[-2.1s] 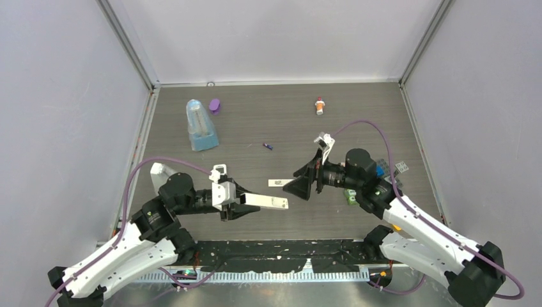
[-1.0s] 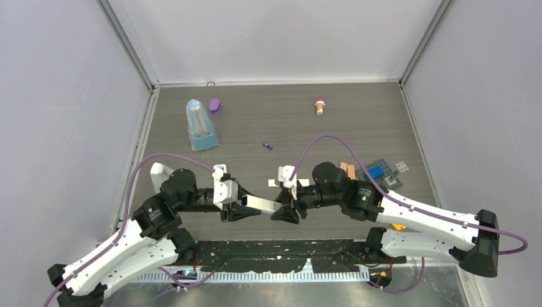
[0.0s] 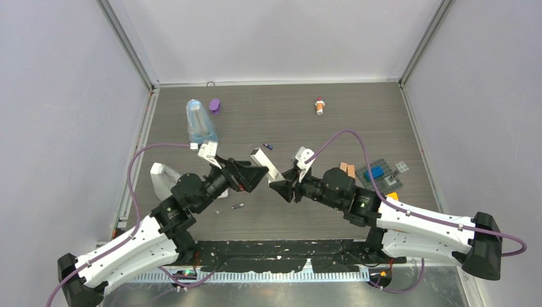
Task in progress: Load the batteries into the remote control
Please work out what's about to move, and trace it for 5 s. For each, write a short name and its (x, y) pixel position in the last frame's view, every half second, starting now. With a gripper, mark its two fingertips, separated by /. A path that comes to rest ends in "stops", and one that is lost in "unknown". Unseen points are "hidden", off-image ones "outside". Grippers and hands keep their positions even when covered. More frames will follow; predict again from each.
long white remote control: (268, 167) (262, 167) (256, 168) (214, 165) (190, 167) (186, 168) (199, 169) (242, 176) (257, 178) (261, 179) (262, 178)
robot's left gripper: (250, 162)/(267, 166) (257, 157)/(266, 157) (258, 160)/(262, 159) (210, 157)/(216, 156) (182, 158)/(189, 157) (180, 159)/(187, 158) (193, 158)/(200, 159) (245, 168)/(250, 170) (262, 168)/(265, 170) stops
robot's right gripper: (270, 184)/(275, 177) (266, 184)/(271, 177) (261, 182)/(267, 175) (248, 191)/(261, 175) (234, 207)/(244, 192) (235, 210)/(239, 201) (247, 205)/(248, 204) (276, 194)/(278, 193) (282, 182)/(284, 181) (272, 185)/(273, 184) (271, 189)/(273, 188)

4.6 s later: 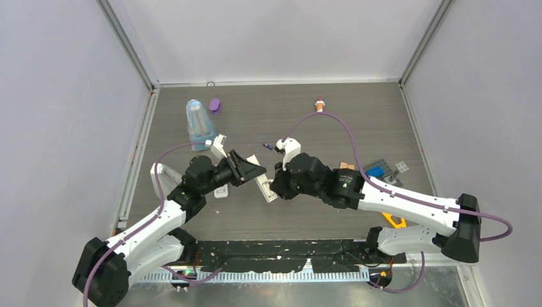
long white remote control: (262, 179) (262, 178) (260, 178) (260, 179) (261, 180) (258, 175) (255, 175) stops
dark grey battery: hidden hidden hidden hidden (271, 188) (269, 182) (266, 181) (265, 182) (263, 182) stops
robot's left gripper: (262, 170)/(264, 168) (262, 169)/(264, 167) (261, 170)/(264, 168) (261, 171)/(263, 168) (261, 172)/(261, 169) (257, 166)/(256, 162) stops
robot's right gripper: (272, 187)/(273, 186) (271, 189)/(273, 188) (270, 190)/(272, 188) (268, 187)/(274, 184) (271, 183)/(278, 180) (277, 176)/(285, 172) (271, 182)/(273, 181) (270, 185)/(272, 184) (269, 186)/(270, 185) (269, 186)/(269, 186) (262, 184)/(263, 184)

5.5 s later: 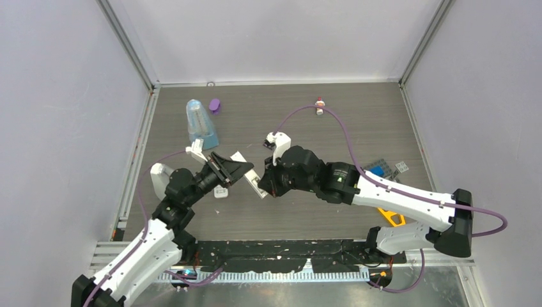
long white remote control: (250, 175) (231, 170) (231, 174) (230, 175) (231, 176) (230, 175) (210, 166) (208, 169) stops
dark grey battery: (257, 181) (241, 178) (237, 184) (235, 186) (237, 187) (235, 186) (217, 176) (215, 179) stops
blue and purple battery: (268, 146) (268, 146) hidden hidden hidden hidden hidden hidden (279, 203) hidden hidden
robot's left gripper: (250, 165)/(252, 163) (230, 161)/(234, 160) (233, 164)/(238, 166) (233, 166)/(238, 170) (234, 167)/(239, 169) (232, 165)/(237, 168) (209, 157)/(215, 158) stops
robot's right gripper: (260, 184)/(260, 184) (271, 167)/(285, 162) (269, 155)/(286, 147) (264, 152)/(276, 145) (268, 149)/(269, 148) (272, 175)/(273, 174) (276, 204)/(277, 201) (278, 204)/(282, 196) (268, 193)/(280, 188) (272, 198)/(283, 204) (277, 198)/(287, 206)

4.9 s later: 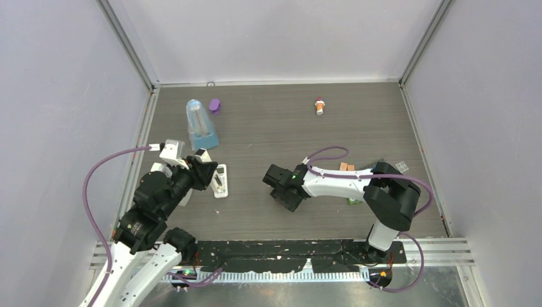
long white remote control: (211, 170) (211, 170) (211, 170) (211, 170) (210, 170) (210, 171) (209, 171) (212, 172) (227, 172) (246, 171) (252, 171)
dark grey battery: (218, 181) (218, 181) (218, 181) (218, 181) (218, 181) (217, 181) (217, 181) (220, 182) (234, 182) (253, 181) hidden
blue and purple battery: hidden hidden (280, 197) (280, 197) (280, 197) (280, 197) (279, 198) (281, 198) (281, 193) (274, 183) hidden
robot's left gripper: (210, 161)/(216, 161) (210, 161)/(216, 162) (210, 161)/(216, 162) (211, 162)/(217, 163) (210, 161)/(216, 162) (209, 162)/(215, 162) (209, 162)/(215, 162) (210, 162)/(216, 163) (237, 166)/(241, 169) (251, 160)/(254, 162) (254, 160)/(255, 160)
robot's right gripper: (277, 198)/(287, 206) (278, 195)/(289, 204) (279, 190)/(290, 201) (283, 192)/(289, 197) (285, 187)/(293, 192) (278, 190)/(285, 195) (277, 193)/(283, 197) (281, 195)/(283, 196) (290, 178)/(291, 179) (282, 167)/(284, 167) (256, 177)/(257, 175)

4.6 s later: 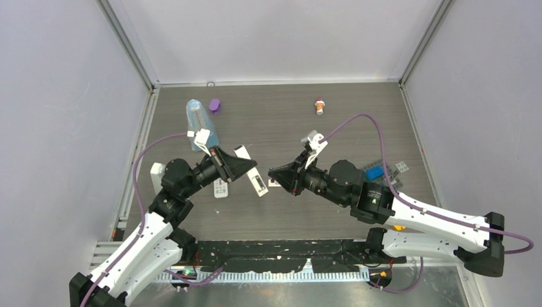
blue and purple battery: (273, 181) hidden hidden hidden hidden hidden (254, 178) (253, 176) hidden (253, 178) (253, 179)
robot's left gripper: (253, 160)/(255, 161) (254, 161)/(256, 160) (254, 161)/(255, 160) (252, 159)/(253, 159) (252, 159)/(253, 158) (252, 159)/(253, 159) (250, 157)/(251, 156) (246, 154)/(246, 153) stops
robot's right gripper: (270, 171)/(271, 170) (254, 179)/(255, 177) (254, 179)/(255, 177) (254, 180)/(255, 178) (253, 178)/(257, 173) (251, 177)/(273, 162) (260, 178)/(279, 179) (253, 169)/(268, 176) (244, 172)/(258, 181) stops

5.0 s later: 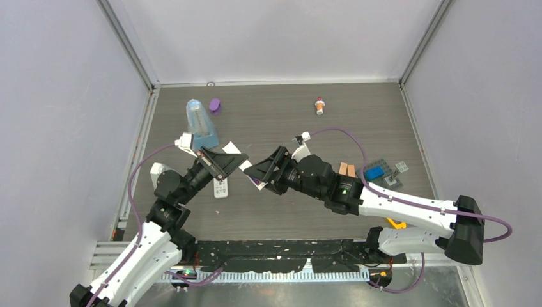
robot's left gripper: (246, 155)/(246, 154) (244, 154)/(244, 152) (244, 154)/(244, 153) (243, 153)/(243, 151) (243, 158)/(244, 156) (244, 163)/(246, 161) (242, 165)/(244, 163) (223, 172)/(235, 165) (198, 177)/(215, 168) stops
robot's right gripper: (245, 171)/(255, 179) (245, 172)/(252, 178) (248, 172)/(256, 179) (250, 171)/(256, 176) (262, 169)/(275, 175) (246, 187)/(264, 170) (250, 189)/(256, 181) (259, 193)/(263, 185) (272, 207)/(274, 199) (273, 203)/(274, 195) (275, 203)/(276, 193)

